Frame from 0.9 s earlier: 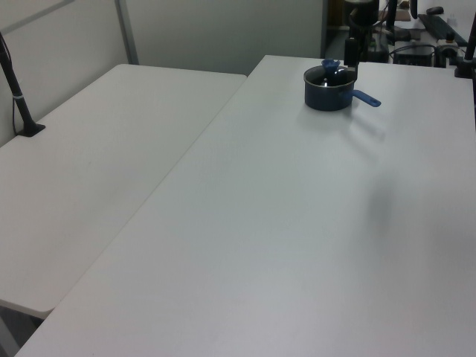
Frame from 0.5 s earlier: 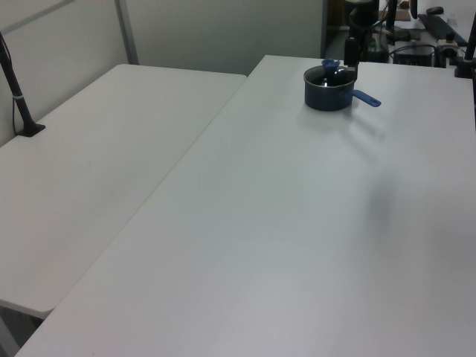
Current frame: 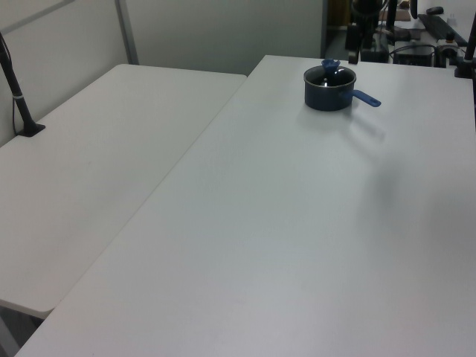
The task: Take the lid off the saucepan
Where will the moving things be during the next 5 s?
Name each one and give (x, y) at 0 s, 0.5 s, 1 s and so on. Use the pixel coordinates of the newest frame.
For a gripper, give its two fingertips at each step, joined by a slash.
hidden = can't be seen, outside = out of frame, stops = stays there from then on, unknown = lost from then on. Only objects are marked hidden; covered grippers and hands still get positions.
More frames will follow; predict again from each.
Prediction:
glass lid with blue knob: (330, 75) (330, 75) (330, 75) (330, 75) (330, 75) (330, 75) (325, 73) (320, 97) (331, 140) (348, 165) (350, 177)
gripper: (367, 47)/(353, 61) (373, 28)/(359, 41) (351, 51)/(337, 63) (343, 54)/(329, 66) (339, 58)/(324, 68) (335, 62)/(325, 68) (330, 57)/(321, 63) (317, 78)/(309, 85) (329, 124)/(324, 133) (345, 149)/(342, 160) (351, 160)/(349, 172)

